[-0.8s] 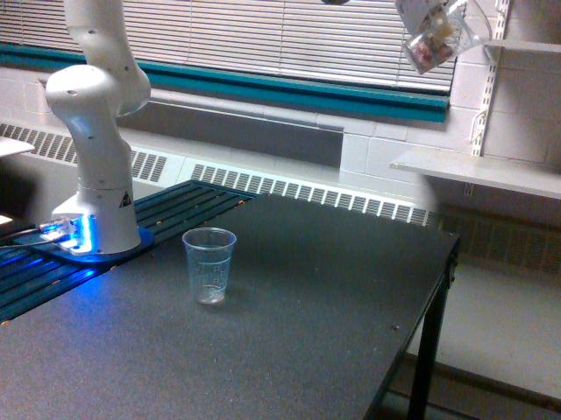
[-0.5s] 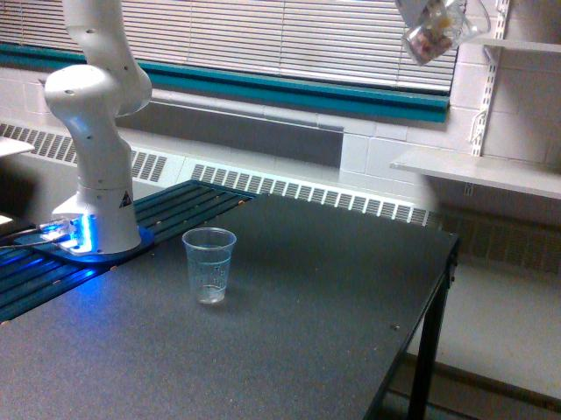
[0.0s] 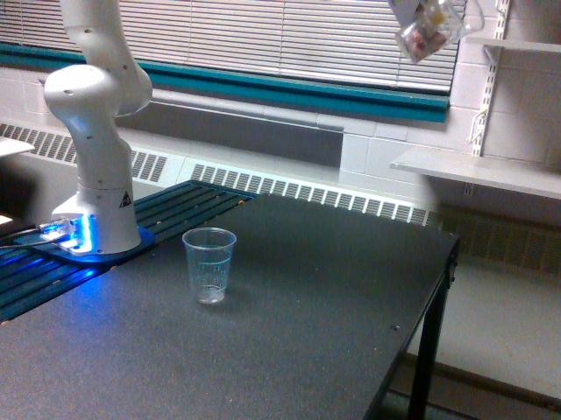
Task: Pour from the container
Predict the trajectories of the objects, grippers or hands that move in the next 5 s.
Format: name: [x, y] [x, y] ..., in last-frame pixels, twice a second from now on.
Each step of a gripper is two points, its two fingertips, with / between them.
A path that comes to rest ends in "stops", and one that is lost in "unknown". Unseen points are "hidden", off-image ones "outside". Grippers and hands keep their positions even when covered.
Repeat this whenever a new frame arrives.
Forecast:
clear plastic cup with candies: [440, 26] [401, 74] [360, 103] [318, 128] [281, 150] [263, 161] [245, 169] [230, 174] [220, 178] [209, 179] [200, 182]
small pink candies: [423, 43] [383, 92] [342, 120] [300, 143] [263, 163] [244, 171] [226, 178] [209, 182] [200, 185] [188, 186] [182, 188]
gripper: [436, 30]/[435, 32] [404, 77]/[403, 78] [355, 109]/[355, 110] [311, 132]/[312, 133] [284, 154]/[285, 154] [266, 164]/[267, 165] [247, 173]/[248, 173] [231, 177]/[233, 177] [221, 181]/[223, 182] [210, 182]/[212, 182] [200, 185]/[201, 185]

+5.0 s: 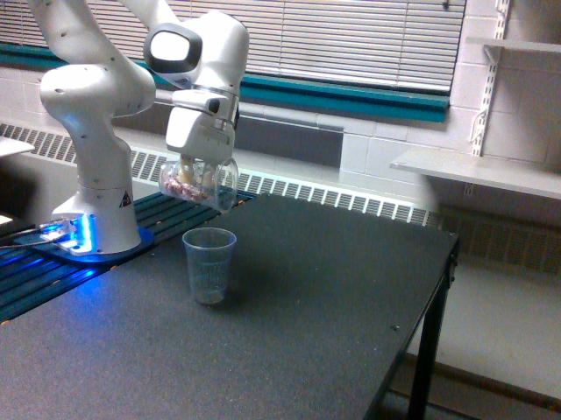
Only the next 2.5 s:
clear plastic cup with candies: [200, 182] [195, 182] [192, 183] [187, 183] [183, 184] [180, 184]
small pink candies: [182, 188] [177, 187] [175, 189] [178, 194] [180, 199] [181, 202]
gripper: [200, 185]/[201, 185] [193, 184]/[195, 184] [190, 185]/[192, 186] [184, 188]/[186, 188] [179, 187]/[181, 188] [179, 188]/[181, 188]

